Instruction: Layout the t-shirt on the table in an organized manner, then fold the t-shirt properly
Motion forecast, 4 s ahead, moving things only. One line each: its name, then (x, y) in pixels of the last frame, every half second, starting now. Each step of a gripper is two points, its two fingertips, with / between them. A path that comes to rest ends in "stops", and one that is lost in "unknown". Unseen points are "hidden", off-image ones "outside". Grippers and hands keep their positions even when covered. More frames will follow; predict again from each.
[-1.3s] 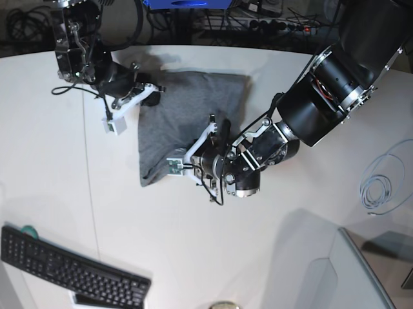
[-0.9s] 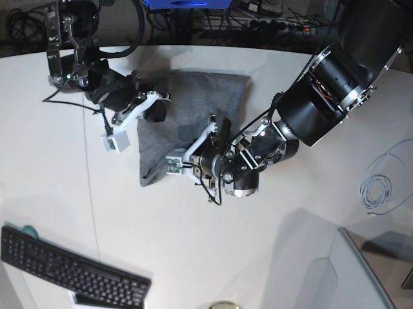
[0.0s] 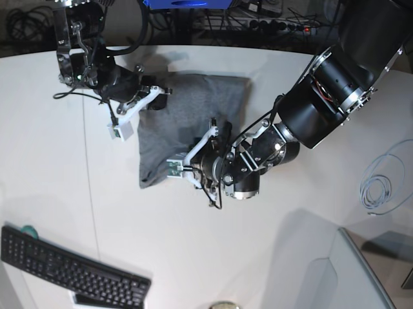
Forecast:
robot's left gripper: (197, 162)/(197, 150) (182, 204)/(182, 162) (209, 155)/(209, 155) (222, 98)/(222, 98) (230, 106)/(230, 106) (291, 49)/(291, 49) outside outside outside
robot's right gripper: (160, 110)/(160, 110) (160, 109)/(160, 109) (160, 115)/(160, 115) (160, 104)/(160, 104) (157, 115)/(157, 115) (94, 56)/(94, 56) outside outside outside

